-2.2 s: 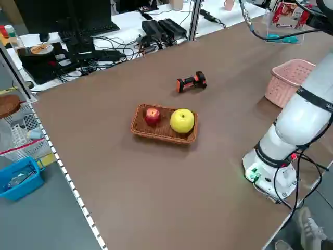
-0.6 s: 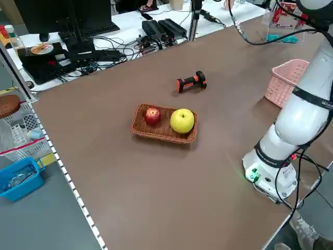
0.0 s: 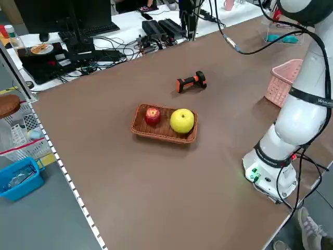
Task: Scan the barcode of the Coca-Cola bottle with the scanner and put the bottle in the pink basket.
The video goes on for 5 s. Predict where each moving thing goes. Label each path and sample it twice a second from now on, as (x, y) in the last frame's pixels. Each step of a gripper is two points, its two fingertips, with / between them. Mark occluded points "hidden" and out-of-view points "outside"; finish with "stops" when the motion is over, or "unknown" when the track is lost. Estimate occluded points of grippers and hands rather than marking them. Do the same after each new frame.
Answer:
black and orange barcode scanner: (191, 82) (191, 82) (191, 82) (191, 82) (191, 82) (191, 82) (191, 82) (191, 82) (192, 82) (192, 82) (201, 68)
black robot gripper: (189, 40)/(184, 31) (188, 45)/(184, 36) (188, 51)/(184, 42) (190, 60)/(186, 51) (196, 75)/(191, 67) (198, 81)/(193, 73) (199, 86)/(194, 77) (199, 86)/(195, 79) (198, 86)/(195, 79) (198, 85)/(195, 80) (206, 70)/(203, 65)

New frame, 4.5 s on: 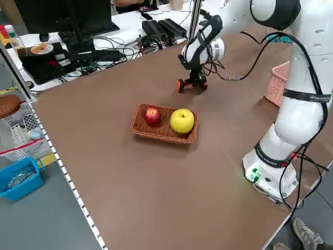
black and orange barcode scanner: (192, 82) (201, 68) (209, 53) (218, 39) (219, 39) (220, 39) stops
red Coca-Cola bottle: hidden hidden hidden (245, 29) (243, 30) (242, 31) (241, 31) (241, 31) (241, 30) (245, 31) (253, 32)
black robot gripper: (198, 85)/(195, 80) (206, 70)/(203, 65) (213, 56)/(211, 51) (221, 41)/(219, 36) (222, 40)/(219, 36) (223, 40)/(220, 36) stops

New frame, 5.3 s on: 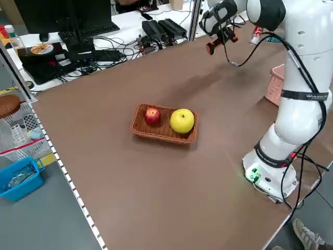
black and orange barcode scanner: (222, 41) (211, 55) (200, 68) (193, 77) (194, 79) stops
red Coca-Cola bottle: (257, 33) hidden hidden hidden hidden hidden hidden hidden hidden (284, 79) (284, 79)
black robot gripper: (225, 43)/(222, 37) (215, 57)/(212, 52) (205, 70)/(202, 66) (200, 79)/(196, 75) (200, 81)/(197, 76) (201, 83)/(197, 78) (200, 82)/(196, 76) (199, 81)/(195, 74) (198, 80)/(194, 71) (169, 65)/(171, 55) (159, 62)/(163, 52)

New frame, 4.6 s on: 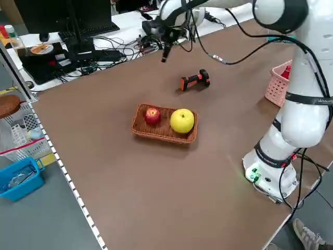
black robot gripper: (163, 62)/(166, 52) (158, 62)/(162, 52) (152, 62)/(159, 52) (148, 56)/(157, 48) (146, 30)/(161, 25) (146, 24)/(163, 21) (150, 23)/(166, 19) (155, 21)/(171, 17) (160, 18)/(176, 14) (164, 16)/(180, 11) (168, 13)/(185, 8)

